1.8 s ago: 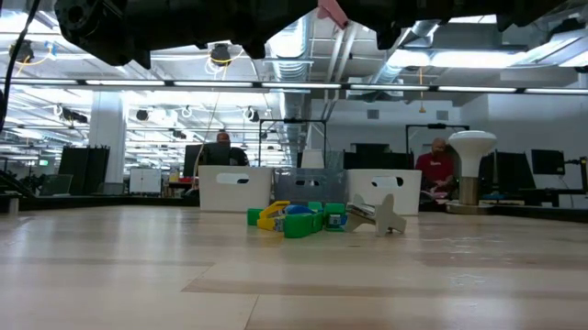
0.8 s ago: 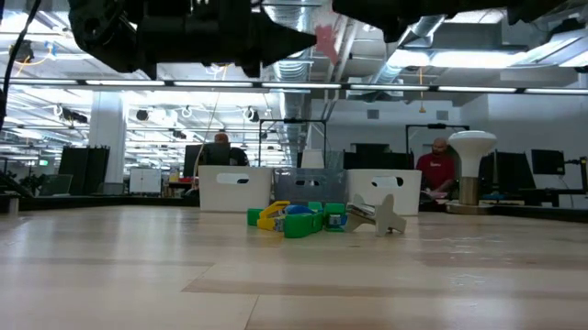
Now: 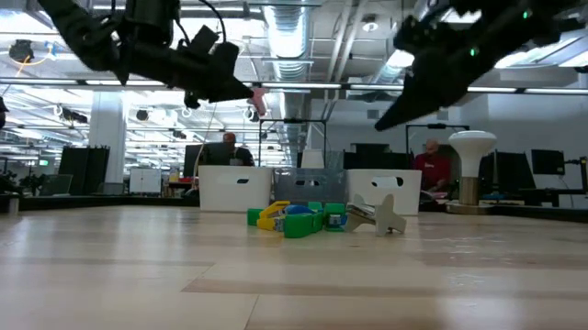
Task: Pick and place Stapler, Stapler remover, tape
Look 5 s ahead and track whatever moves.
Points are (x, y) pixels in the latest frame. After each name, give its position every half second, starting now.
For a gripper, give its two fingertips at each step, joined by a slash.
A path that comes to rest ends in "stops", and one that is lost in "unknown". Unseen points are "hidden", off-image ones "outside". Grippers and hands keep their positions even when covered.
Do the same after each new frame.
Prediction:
pink staple remover: (258, 99) (248, 148) (243, 179) (243, 182) hidden hidden hidden hidden hidden hidden hidden
beige staple remover: (376, 215) (376, 215) (376, 215) (376, 215) (376, 215) (376, 215) (376, 215) (376, 215) (377, 215) (369, 196) (336, 108)
robot's left gripper: (253, 95)/(253, 95) (242, 139)/(242, 139) (245, 176)/(245, 176) (245, 177)/(246, 177) (241, 176)/(248, 175) (253, 169)/(259, 168) (281, 120)/(286, 116) (280, 100)/(281, 92) (280, 95)/(281, 87) (280, 93)/(282, 85) (288, 87)/(290, 76)
robot's right gripper: (376, 130)/(377, 130) (372, 141)/(373, 143) (372, 141)/(373, 143) (372, 141)/(373, 143) (372, 141)/(373, 143) (382, 142)/(378, 145) (398, 152)/(385, 154) (391, 188)/(376, 190) (396, 202)/(380, 204) (377, 195)/(376, 195) (334, 80)/(334, 80)

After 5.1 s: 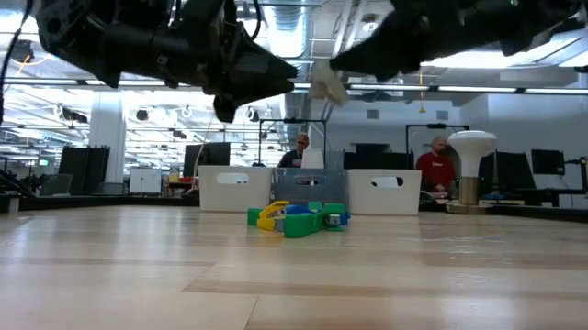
beige staple remover: (327, 83) (325, 79) (325, 79) (326, 83) (327, 86) (324, 79) (324, 79) (324, 81) (323, 86) (287, 90) (244, 140)
robot's left gripper: (295, 85)/(297, 73) (321, 78)/(324, 66) (327, 81)/(331, 69) (320, 93)/(325, 84) (318, 77)/(322, 68) (319, 81)/(321, 76) (320, 78)/(321, 76) (320, 77)/(320, 77) (320, 82)/(320, 82) (285, 91)/(285, 91) (243, 141)/(243, 141)
robot's right gripper: (329, 61)/(329, 61) (321, 56)/(321, 56) (321, 57)/(321, 57) (324, 67)/(324, 67) (324, 68)/(324, 68) (322, 60)/(322, 60) (322, 60)/(322, 60) (322, 61)/(322, 61) (325, 72)/(326, 74) (328, 82)/(328, 84) (325, 87)/(327, 90)

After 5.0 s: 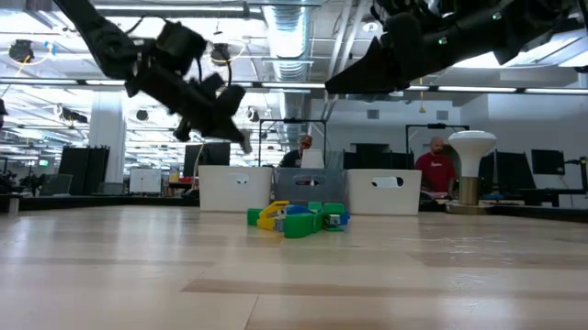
beige staple remover: (244, 140) (241, 181) hidden hidden hidden hidden hidden hidden hidden hidden hidden
robot's left gripper: (243, 141)/(243, 141) (239, 172)/(239, 172) (238, 172)/(242, 171) (244, 154)/(249, 152) (272, 112)/(275, 108) (279, 104)/(280, 100) (283, 104)/(284, 99) (283, 102)/(285, 97) (279, 109)/(280, 104) stops
robot's right gripper: (325, 87)/(327, 90) (327, 91)/(328, 93) (327, 91)/(328, 93) (328, 96)/(329, 97) (343, 164)/(335, 164) (343, 179)/(330, 178) (328, 188)/(323, 181) (332, 179)/(329, 177) (334, 212)/(326, 204) (340, 224)/(321, 205) (351, 229)/(331, 216)

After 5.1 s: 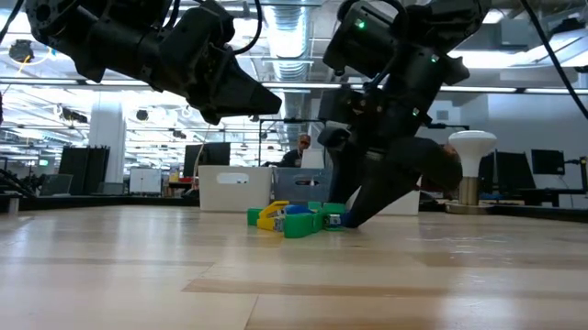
blue mini stapler: (344, 218) (350, 218) (352, 214) (338, 181) (322, 143) (311, 122) hidden hidden hidden hidden hidden
robot's left gripper: (279, 108)/(280, 104) (279, 108)/(280, 104) (279, 108)/(280, 104) (279, 108)/(281, 103) (267, 93)/(268, 87) (217, 153)/(219, 149) (213, 158)/(216, 156) stops
robot's right gripper: (354, 230)/(334, 218) (355, 230)/(343, 223) (349, 221)/(339, 216) (335, 191)/(327, 185) (318, 147)/(314, 145) (303, 123)/(302, 122) (309, 168)/(310, 169) (310, 188)/(311, 188) (309, 184)/(310, 183) (313, 182)/(315, 181) (323, 88)/(323, 97)

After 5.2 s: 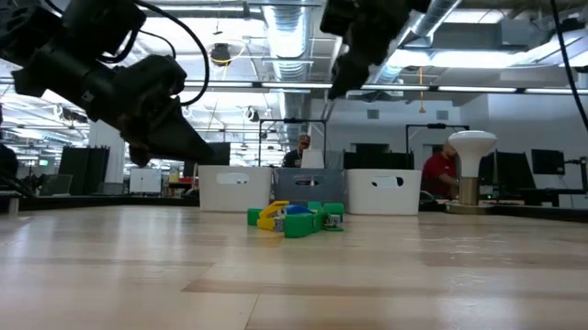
robot's right gripper: (338, 86)/(331, 100) (349, 189)/(336, 192) (344, 209)/(335, 203) (330, 203)/(319, 195) (331, 224)/(319, 215) (331, 227)/(320, 218) (336, 225)/(325, 217) stops

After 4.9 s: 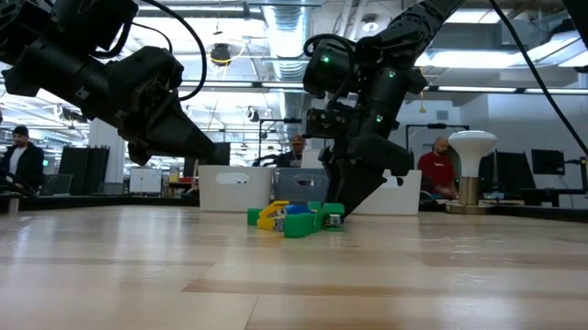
blue mini stapler: hidden hidden (330, 206) (333, 208) (337, 210) (340, 212) (340, 212) (341, 208) (326, 179) (307, 144) (296, 125)
robot's right gripper: (335, 222)/(328, 217) (338, 216)/(331, 212) (324, 173)/(317, 170) (329, 156)/(325, 159) (327, 186)/(323, 188) (336, 214)/(331, 211) (341, 221)/(337, 219) (339, 217)/(338, 216) (325, 176)/(324, 176) (299, 122)/(298, 122) (301, 141)/(302, 141)

